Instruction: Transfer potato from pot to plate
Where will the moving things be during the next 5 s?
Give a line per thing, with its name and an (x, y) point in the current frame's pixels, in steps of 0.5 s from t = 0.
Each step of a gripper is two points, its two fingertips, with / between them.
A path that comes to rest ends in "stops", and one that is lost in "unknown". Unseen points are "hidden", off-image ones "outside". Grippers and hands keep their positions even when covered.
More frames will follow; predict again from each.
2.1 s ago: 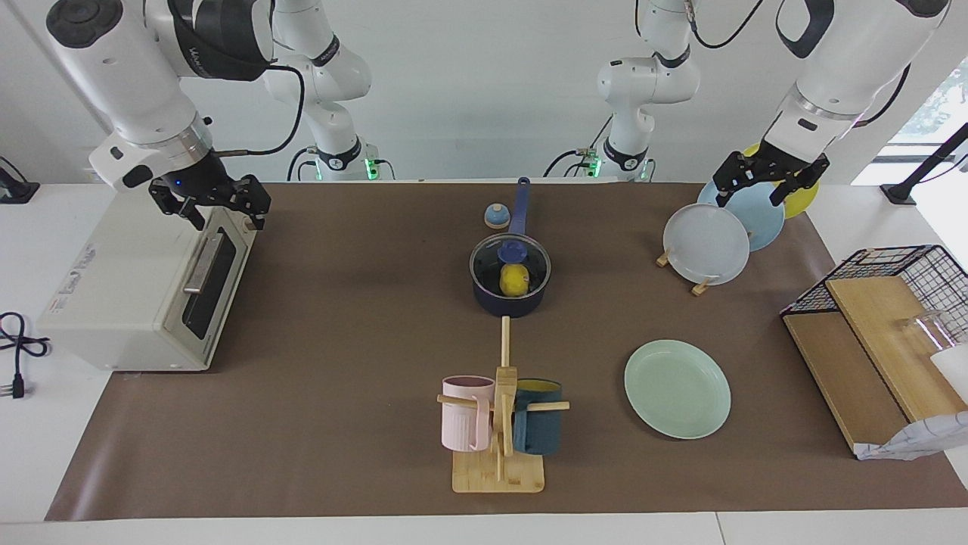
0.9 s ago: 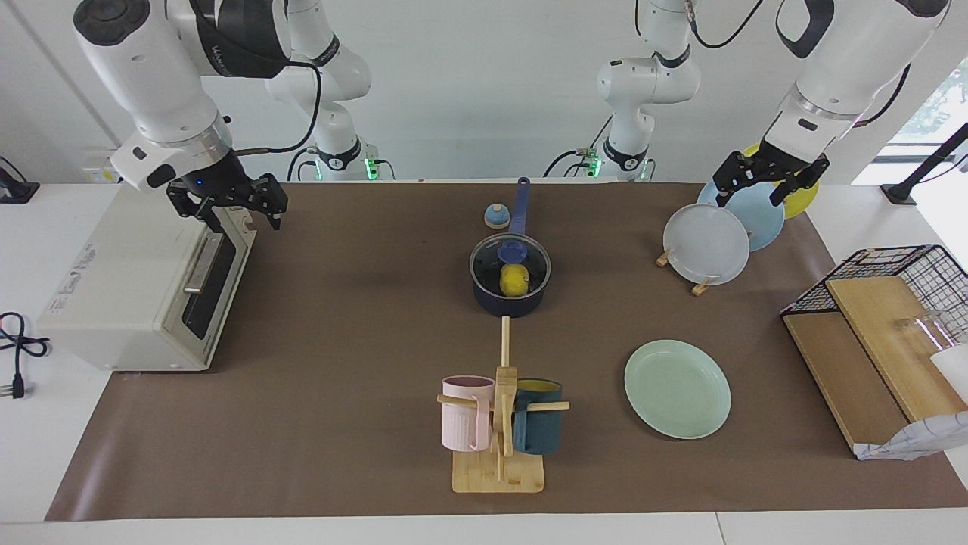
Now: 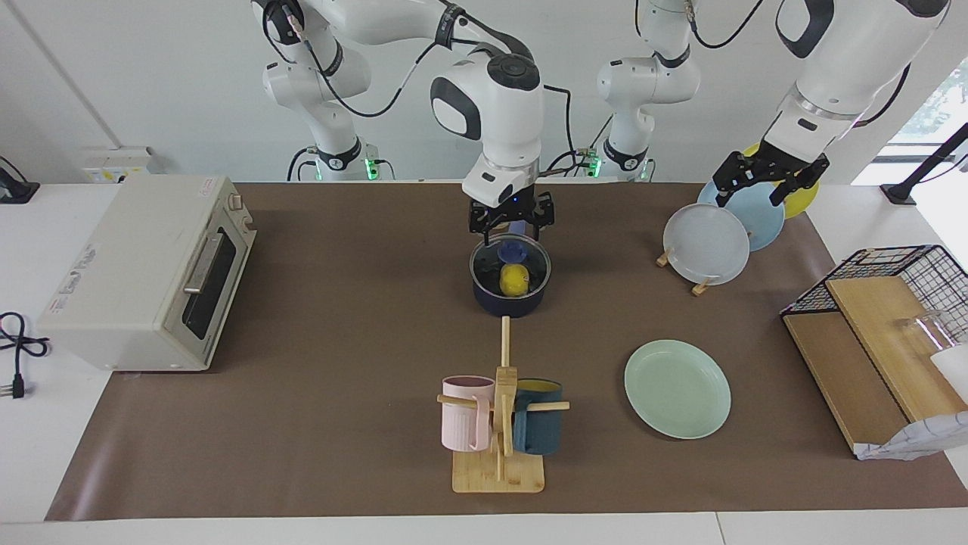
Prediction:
glass lid with blue knob: (510, 265) (510, 265) (511, 265) (510, 266) (478, 275) (387, 304) (328, 316) stops
robot's left gripper: (723, 203)/(773, 201) (718, 203)/(769, 201) (719, 205)/(770, 203) (720, 205)/(771, 203) (716, 207)/(767, 205) (651, 202)/(700, 200) (535, 225)/(579, 221) (498, 267)/(538, 263) (489, 269)/(528, 264) (486, 273)/(524, 268) (487, 275)/(521, 272)
robot's right gripper: (487, 243)/(532, 239) (495, 252)/(536, 247) (496, 257)/(530, 252) (499, 258)/(527, 254) (477, 260)/(507, 255) (360, 291)/(393, 283) (309, 310)/(339, 301) (308, 305)/(337, 296) (304, 303)/(341, 292) (283, 268)/(333, 256) (236, 213)/(292, 209)

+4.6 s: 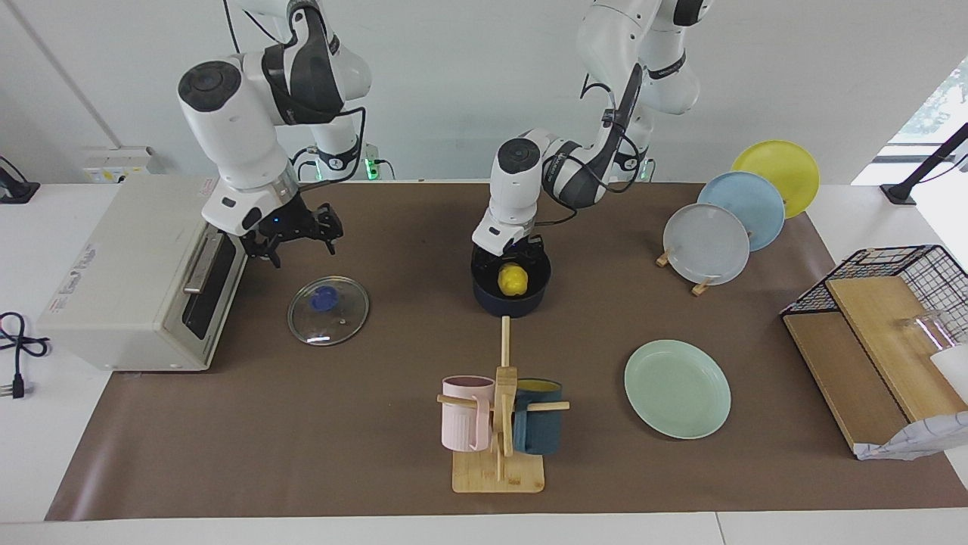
yellow potato: (513, 280) (507, 283) (529, 269) (553, 254) (628, 303) (699, 356) (682, 380) stops
robot's left gripper: (485, 274)/(523, 269) (490, 276)/(518, 273) (497, 280)/(521, 277) (527, 251)/(554, 247) (650, 263)/(678, 260) (681, 346)/(709, 345) (667, 367)/(693, 366) (664, 365)/(706, 364) (718, 301)/(768, 299) (748, 185)/(800, 182) (729, 181)/(779, 179)
robot's right gripper: (275, 258)/(326, 247) (233, 210)/(289, 208) (225, 218)/(280, 216) (223, 215)/(278, 215) (219, 219)/(275, 219) stops

